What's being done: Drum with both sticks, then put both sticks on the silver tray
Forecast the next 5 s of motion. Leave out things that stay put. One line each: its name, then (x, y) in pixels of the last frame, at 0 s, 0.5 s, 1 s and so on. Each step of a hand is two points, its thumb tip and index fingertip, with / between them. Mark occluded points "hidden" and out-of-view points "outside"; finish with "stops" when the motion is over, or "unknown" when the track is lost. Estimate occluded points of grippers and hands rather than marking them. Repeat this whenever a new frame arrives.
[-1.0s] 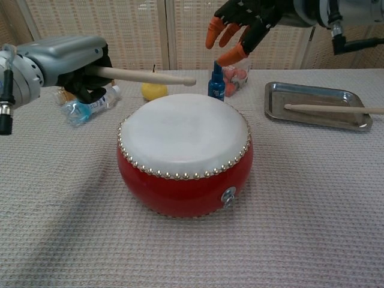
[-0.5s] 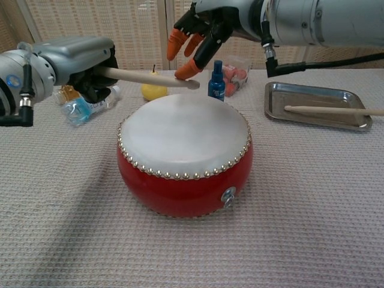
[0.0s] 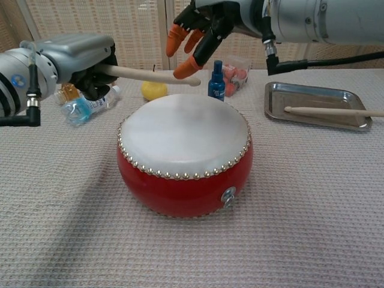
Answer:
wooden drumstick: (133, 74) (139, 73) (143, 75) (145, 77) (145, 78) (145, 78) (146, 77) (146, 74) (147, 70) (155, 67) (173, 62)
left robot hand: (107, 89)/(114, 76) (112, 88)/(120, 75) (115, 90)/(123, 77) (116, 91)/(125, 78) (116, 92)/(125, 79) (117, 91)/(125, 79) (118, 90)/(126, 78) (118, 87)/(129, 74) (118, 91)/(139, 67) (111, 99)/(143, 56) (94, 96)/(126, 44)
right robot hand: (176, 75)/(169, 55) (161, 84)/(158, 66) (151, 84)/(151, 69) (148, 83)/(150, 71) (148, 84)/(150, 72) (147, 85)/(149, 73) (148, 86)/(151, 74) (148, 83)/(153, 72) (151, 80)/(156, 67) (163, 75)/(167, 62) (183, 70)/(188, 57)

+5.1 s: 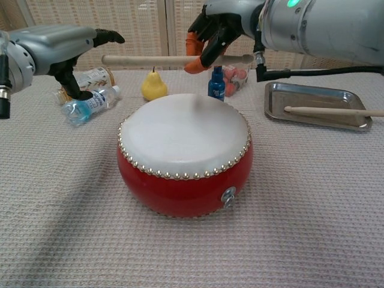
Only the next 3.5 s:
wooden drumstick: (177, 61) (289, 28) (334, 59) (338, 84) (330, 96) (320, 97) stops
left robot hand: (91, 95)/(123, 41) (53, 86)/(80, 30) (25, 88)/(49, 28) (9, 95)/(31, 36) (1, 97)/(21, 39) (0, 98)/(16, 40) outside outside
right robot hand: (187, 69)/(192, 56) (291, 38)/(299, 24) (338, 66)/(344, 55) (344, 89)/(348, 78) (337, 97)/(338, 86) (340, 84)/(332, 68) (373, 72)/(361, 38) outside

